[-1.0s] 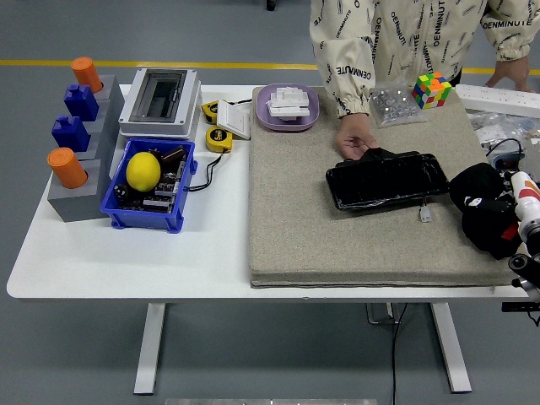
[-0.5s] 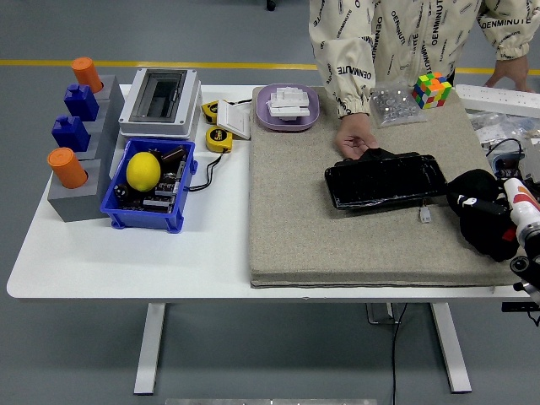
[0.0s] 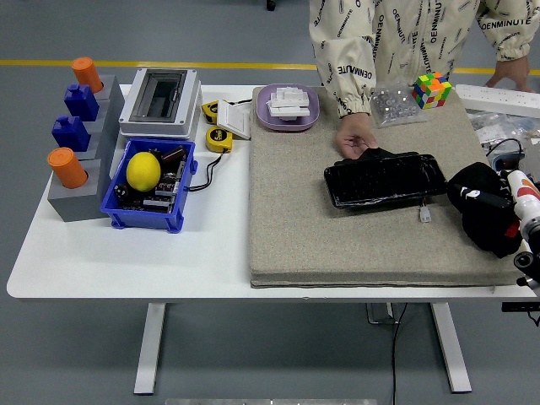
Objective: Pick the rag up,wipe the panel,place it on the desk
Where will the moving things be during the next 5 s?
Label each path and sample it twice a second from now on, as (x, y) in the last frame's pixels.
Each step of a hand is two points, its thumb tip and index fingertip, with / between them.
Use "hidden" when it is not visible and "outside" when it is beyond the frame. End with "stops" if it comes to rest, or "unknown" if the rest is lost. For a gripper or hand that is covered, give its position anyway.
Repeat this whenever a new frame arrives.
five-fingered robot hand: (461, 191)/(489, 176) (460, 188)/(489, 175) (461, 184)/(491, 170) (462, 173)/(497, 153) (457, 156)/(494, 121) (450, 147)/(485, 98) (451, 146)/(485, 96) (453, 146)/(486, 96) (458, 143)/(491, 92) (460, 141)/(493, 90) (462, 140)/(495, 89)

